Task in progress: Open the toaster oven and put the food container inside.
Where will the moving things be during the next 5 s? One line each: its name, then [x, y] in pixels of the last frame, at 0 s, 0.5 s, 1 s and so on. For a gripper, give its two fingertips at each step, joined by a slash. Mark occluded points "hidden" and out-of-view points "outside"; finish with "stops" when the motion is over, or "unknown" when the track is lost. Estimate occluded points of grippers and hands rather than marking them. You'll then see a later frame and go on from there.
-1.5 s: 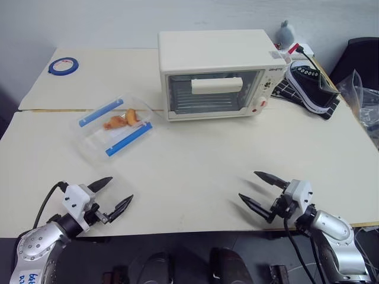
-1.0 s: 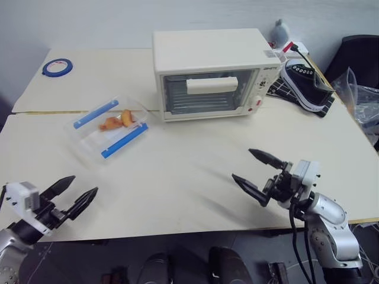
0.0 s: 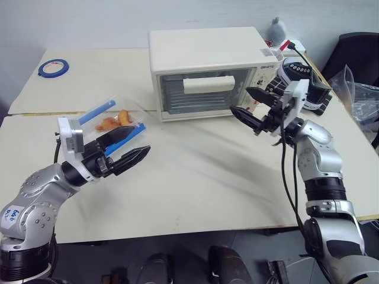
glass toaster oven door with white handle: [205, 92] [205, 92] [204, 92] [207, 98] [211, 115] [208, 117] [211, 129] [210, 136] [208, 140] [213, 140] [211, 140]
clear food container with blue clips: [105, 130] [105, 130] [105, 130] [107, 130] [107, 130] [105, 130] [111, 128] [112, 128] [110, 129] [118, 127] [118, 130]
toy chicken drumstick: [108, 124] [108, 124] [107, 124] [108, 124] [108, 124] hidden [113, 122] [114, 122] [113, 123] [120, 121] [122, 123]
toy chicken wing: [125, 119] [125, 119] [124, 119] [126, 118] [126, 118] hidden [129, 118] [131, 118] [130, 118] [136, 117] [139, 121]
left gripper: [134, 127]/[150, 146] [134, 125]/[151, 144] [133, 123]/[151, 141] [132, 120]/[148, 136] [129, 116]/[139, 125] [168, 104]/[171, 106] [180, 122]/[182, 124] [140, 140]/[151, 148] [91, 153]/[113, 169] [28, 162]/[56, 163] [56, 146]/[74, 146]
right gripper: [246, 88]/[230, 107] [242, 87]/[226, 105] [238, 86]/[222, 103] [235, 96]/[220, 114] [235, 124]/[221, 147] [232, 125]/[215, 149] [250, 147]/[237, 171] [251, 150]/[236, 176] [235, 135]/[219, 166] [225, 148]/[216, 180] [234, 153]/[224, 184]

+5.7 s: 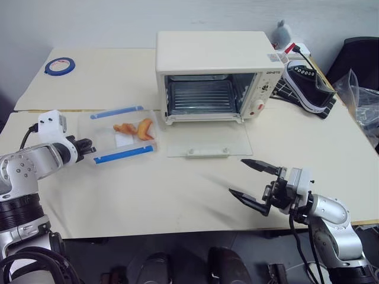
clear food container with blue clips: [120, 135] [146, 133] [185, 132] [206, 134] [210, 133] [214, 133] [214, 126] [212, 109] [208, 96] [205, 93] [202, 93]
toy chicken drumstick: [126, 128] [142, 132] [170, 138] [184, 142] [187, 141] [190, 139] [192, 135] [192, 122] [188, 110] [186, 107] [183, 106]
toy chicken wing: [144, 130] [167, 131] [200, 134] [215, 138] [216, 138] [217, 138] [218, 133] [215, 116] [210, 100] [207, 96] [204, 94]
left gripper: [92, 143]/[96, 150] [116, 136]/[118, 144] [153, 130]/[153, 139] [170, 135]/[170, 144] [162, 146]/[163, 152] [155, 157]/[157, 160] [185, 148]/[187, 151] [193, 125]/[195, 128] [182, 117]/[185, 121] [158, 128]/[162, 133] [132, 134]/[141, 150]
right gripper: [240, 160]/[229, 189] [253, 165]/[239, 192] [269, 169]/[251, 194] [272, 172]/[255, 194] [258, 178]/[247, 192] [243, 185]/[240, 191] [237, 154]/[236, 156] [238, 126]/[237, 128] [244, 118]/[243, 120] [264, 134]/[262, 135] [259, 141]/[259, 144]

